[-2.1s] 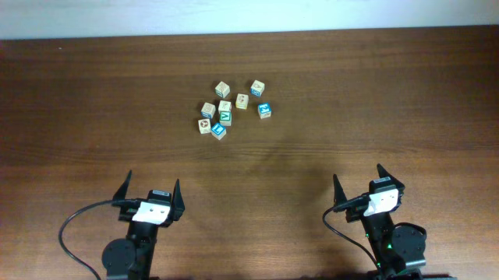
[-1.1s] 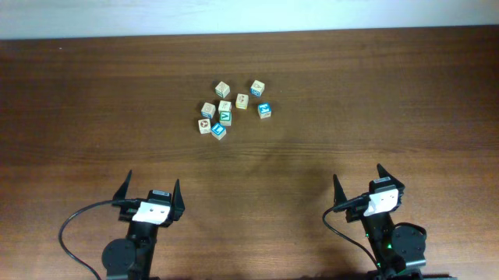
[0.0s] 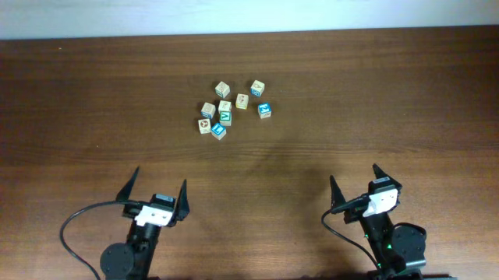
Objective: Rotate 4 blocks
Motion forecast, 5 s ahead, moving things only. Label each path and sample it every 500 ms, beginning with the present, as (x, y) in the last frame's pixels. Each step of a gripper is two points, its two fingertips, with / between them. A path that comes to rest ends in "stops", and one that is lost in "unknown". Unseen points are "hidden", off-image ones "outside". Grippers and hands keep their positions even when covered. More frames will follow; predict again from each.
wooden block with blue 2 face: (264, 110) (264, 110) (264, 110) hidden hidden hidden (285, 166) stops
yellow-edged wooden picture block: (242, 101) (242, 101) (242, 101) (242, 101) (242, 101) (242, 101) (242, 101) hidden hidden hidden (267, 166)
robot's left gripper: (140, 168)/(183, 179) (135, 121)/(181, 135) (147, 72)/(184, 78) (150, 79)/(186, 85) stops
robot's right gripper: (333, 177)/(372, 165) (328, 148)/(367, 131) (287, 89)/(318, 76) (248, 106)/(273, 100) (259, 110)/(268, 108) (275, 150)/(286, 150) (253, 118)/(271, 117) (235, 88)/(253, 85) (239, 101)/(249, 99) (259, 148)/(268, 147) (260, 163)/(275, 163)

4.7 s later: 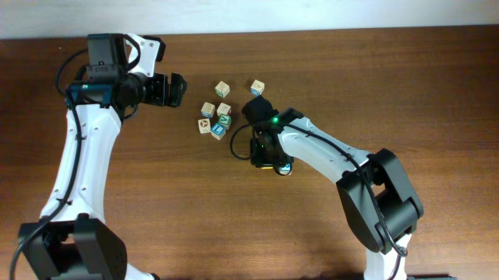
wooden block with blue side: (257, 88) (257, 88) hidden hidden (259, 78) hidden hidden hidden (252, 169) stops
robot's right gripper: (262, 162)/(271, 161) (255, 148)/(271, 148) (246, 82)/(266, 83) (256, 88)/(265, 88) (245, 48)/(270, 48) (253, 75)/(270, 76) (257, 82)/(265, 82) (245, 159)/(254, 159) (221, 113)/(239, 113) (221, 121)/(231, 122) (234, 144)/(243, 143)

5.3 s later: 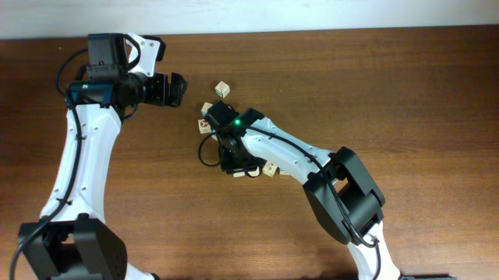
wooden block with blue 2 face: (285, 166) (285, 166) (291, 166) hidden hidden hidden hidden hidden (299, 164) stops
yellow-edged wooden picture block: (270, 167) (274, 167) (280, 168) (281, 168) (283, 167) (283, 167) (281, 168) (282, 168) (288, 166) stops
wooden block with blue side: (253, 169) (262, 169) (268, 171) hidden hidden hidden hidden (270, 171) (276, 170) stops
wooden block with green V: (239, 170) (246, 167) (252, 174) hidden hidden hidden hidden (255, 172) (264, 171) stops
robot's right gripper: (233, 169)/(243, 168) (242, 168)/(250, 165) (244, 173)/(260, 170) (252, 175)/(258, 174) (253, 175)/(257, 174) (255, 190)/(259, 189) (247, 177)/(250, 176) (245, 172)/(247, 172) (305, 133)/(306, 133) (262, 153)/(262, 153) (265, 161)/(265, 161)

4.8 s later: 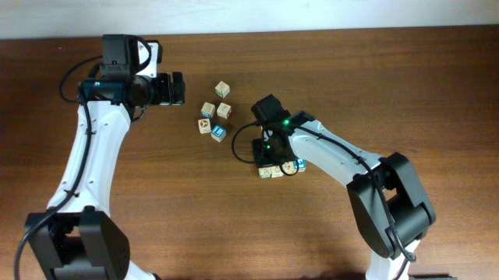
wooden block with blue 2 face: (299, 164) (299, 164) (299, 164) (299, 165) (297, 166) (278, 170) (277, 169) (276, 168) (272, 166) (266, 164) (260, 163)
yellow-edged wooden picture block: (288, 166) (288, 166) (288, 167) (288, 167) (286, 168) (267, 170) (265, 170) (264, 169) (261, 168) (256, 167) (250, 166)
wooden block with blue side: (276, 170) (276, 170) (276, 170) (276, 170) (274, 170) (255, 170) (253, 171) (253, 171) (250, 171) (245, 170) (240, 170)
wooden block with green V: (264, 171) (264, 171) (264, 171) (264, 171) (263, 171) (243, 171) (242, 172) (242, 172) (239, 172) (235, 172) (231, 173)
robot's left gripper: (146, 88)/(184, 86) (149, 89)/(186, 87) (152, 88)/(189, 87) (152, 89)/(189, 88) (179, 105)/(212, 99) (200, 132)/(200, 132) (231, 166)/(231, 166) (236, 171)/(236, 171) (236, 171)/(236, 171) (234, 172)/(234, 172) (228, 173)/(228, 173)
robot's right gripper: (264, 161)/(264, 161) (287, 152)/(288, 152) (285, 156)/(286, 156) (297, 157)/(297, 157) (308, 169)/(308, 169) (292, 166)/(292, 166) (284, 172)/(284, 172) (283, 171)/(284, 171) (283, 168)/(283, 168) (279, 164)/(279, 164) (269, 163)/(269, 163)

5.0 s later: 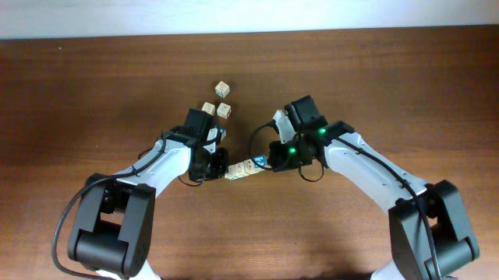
wooden block with blue 2 face: (260, 163) hidden hidden hidden hidden (235, 160) stops
yellow-edged wooden picture block: (250, 166) (243, 164) (238, 162) stops
robot's left gripper: (228, 173)/(228, 173) (225, 173)/(225, 173) (232, 172)/(232, 172) (189, 152)/(189, 152) (188, 151)/(188, 151) (137, 100)/(180, 100) (135, 100)/(179, 101) (134, 100)/(178, 101) (132, 103)/(177, 105) (139, 172)/(182, 181) (139, 172)/(182, 181)
robot's right gripper: (269, 163)/(269, 163) (260, 161)/(260, 161) (238, 162)/(238, 162) (234, 160)/(235, 160) (233, 158)/(234, 157) (303, 155)/(334, 146) (342, 129)/(393, 123) (346, 169)/(387, 163) stops

